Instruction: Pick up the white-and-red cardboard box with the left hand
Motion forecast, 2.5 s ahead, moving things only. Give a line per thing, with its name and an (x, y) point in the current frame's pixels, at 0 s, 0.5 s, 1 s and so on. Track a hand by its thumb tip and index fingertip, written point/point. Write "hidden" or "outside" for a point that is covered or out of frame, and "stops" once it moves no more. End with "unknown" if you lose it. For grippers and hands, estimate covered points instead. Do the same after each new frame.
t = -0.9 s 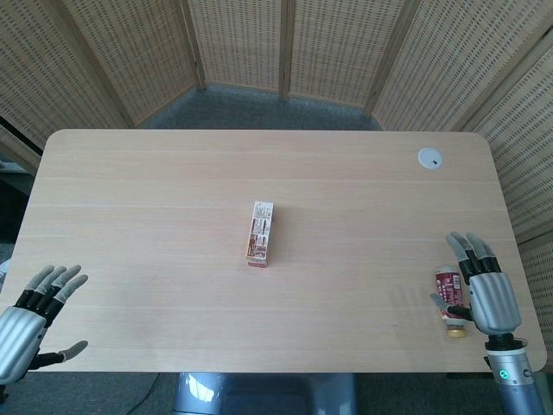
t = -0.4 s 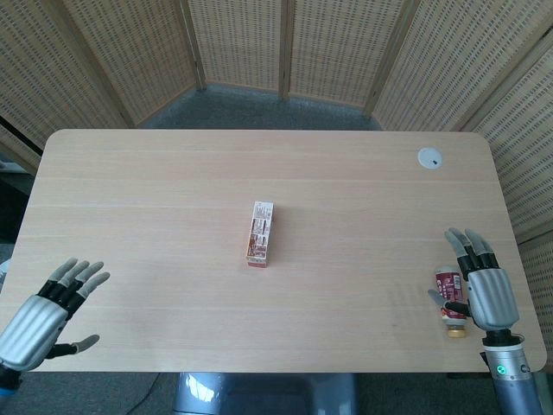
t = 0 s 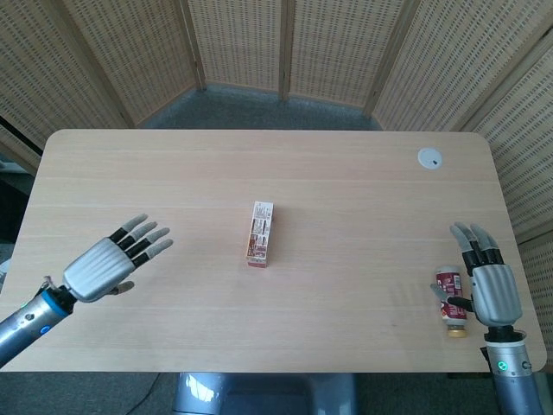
white-and-red cardboard box: (260, 234) (260, 234) (260, 234) (258, 232) (249, 221) (240, 207)
left robot hand: (133, 284)/(172, 241) (194, 255)/(231, 238) (239, 250)/(273, 237) (249, 250)/(281, 245) (248, 243)/(268, 242) (241, 234)/(263, 236)
right robot hand: (431, 285)/(451, 227) (437, 282)/(461, 224) (442, 282)/(466, 222) (444, 281)/(470, 221) (443, 282)/(468, 223) (437, 283)/(461, 226)

